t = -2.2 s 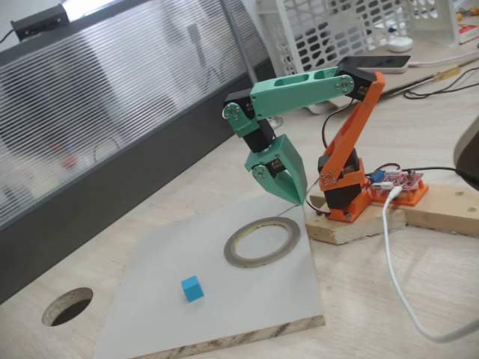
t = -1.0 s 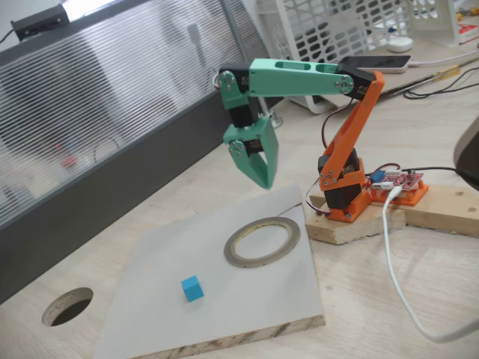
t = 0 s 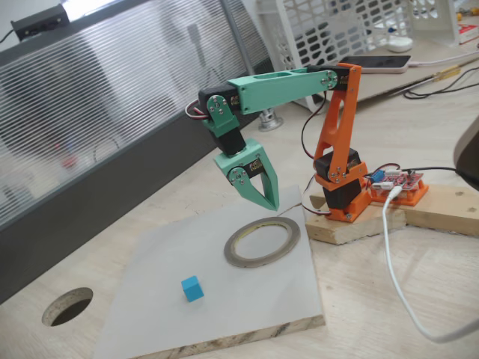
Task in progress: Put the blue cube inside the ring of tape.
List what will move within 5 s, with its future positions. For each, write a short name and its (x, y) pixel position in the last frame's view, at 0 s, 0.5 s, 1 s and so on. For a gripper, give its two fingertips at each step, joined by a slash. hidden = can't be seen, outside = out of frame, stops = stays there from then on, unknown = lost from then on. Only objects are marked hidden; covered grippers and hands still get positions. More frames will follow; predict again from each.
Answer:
green gripper: (275, 211)/(278, 210) (237, 228)/(240, 226) (211, 247)/(214, 245) (188, 266)/(190, 264) (175, 279)/(178, 277) (176, 280)/(178, 278) (176, 279)/(178, 278) (176, 279)/(178, 278) (176, 280)/(178, 278) (170, 281)/(186, 275) (164, 283)/(195, 272)

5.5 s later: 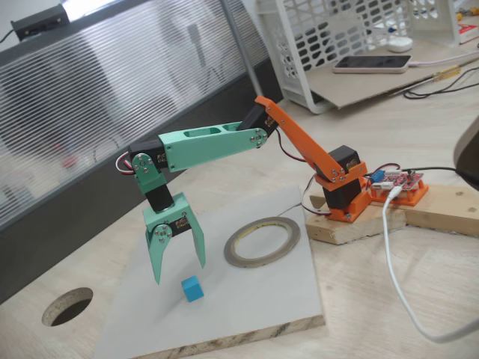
green gripper: (159, 285)/(203, 268) (159, 285)/(203, 268) (164, 294)/(207, 276) (171, 307)/(212, 287) stops

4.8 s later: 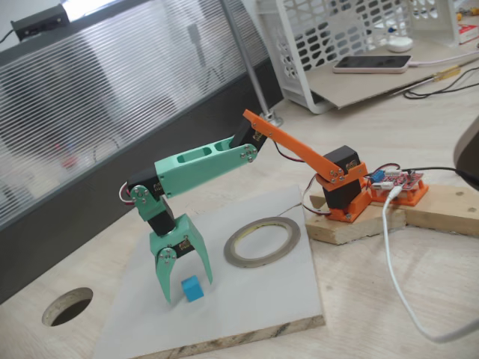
blue cube: (192, 289) (192, 289) (192, 289) (193, 288) (195, 287) (197, 286) (197, 286) (192, 289) (198, 286) (195, 285) (189, 257)
green gripper: (170, 303)/(211, 285) (172, 305)/(213, 287) (174, 308)/(215, 289) (178, 307)/(215, 289) (184, 301)/(213, 287) (190, 296)/(210, 284) (186, 299)/(206, 288) (183, 299)/(201, 289) (191, 295)/(207, 287) (189, 293)/(206, 285) (182, 265)/(198, 258)

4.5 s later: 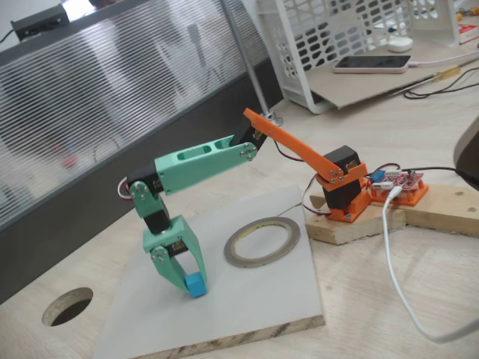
blue cube: (195, 285) (189, 257) (191, 236) (212, 224) (235, 220) (254, 224) (258, 229) stops
green gripper: (189, 293)/(206, 285) (182, 265)/(198, 258) (185, 242)/(201, 237) (204, 231)/(222, 225) (228, 227)/(245, 221) (247, 230)/(264, 224) (251, 235)/(268, 230) (257, 236)/(273, 232) (257, 237)/(273, 232) stops

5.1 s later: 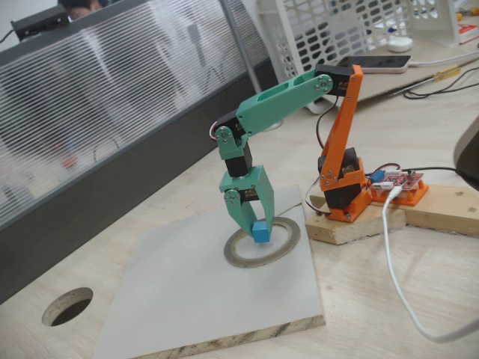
green gripper: (253, 238)/(269, 234) (253, 238)/(270, 234) (246, 239)/(267, 235) (238, 240)/(264, 236) (230, 237)/(258, 233) (225, 225)/(241, 225) (246, 219)/(248, 220) (264, 213)/(266, 213) (279, 208)/(281, 207) (284, 205)/(286, 205) (287, 201)/(289, 201)

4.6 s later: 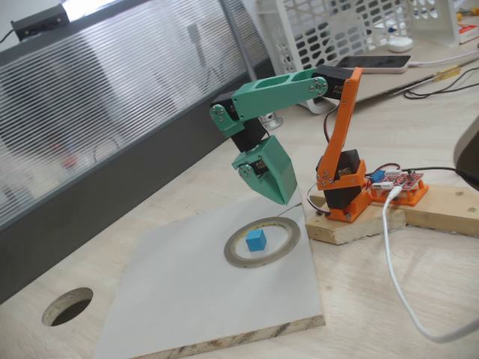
green gripper: (285, 205)/(287, 204) (287, 200)/(290, 200) (290, 196)/(292, 195) (292, 191)/(294, 191) (298, 193)/(300, 192) (305, 197)/(308, 196) stops

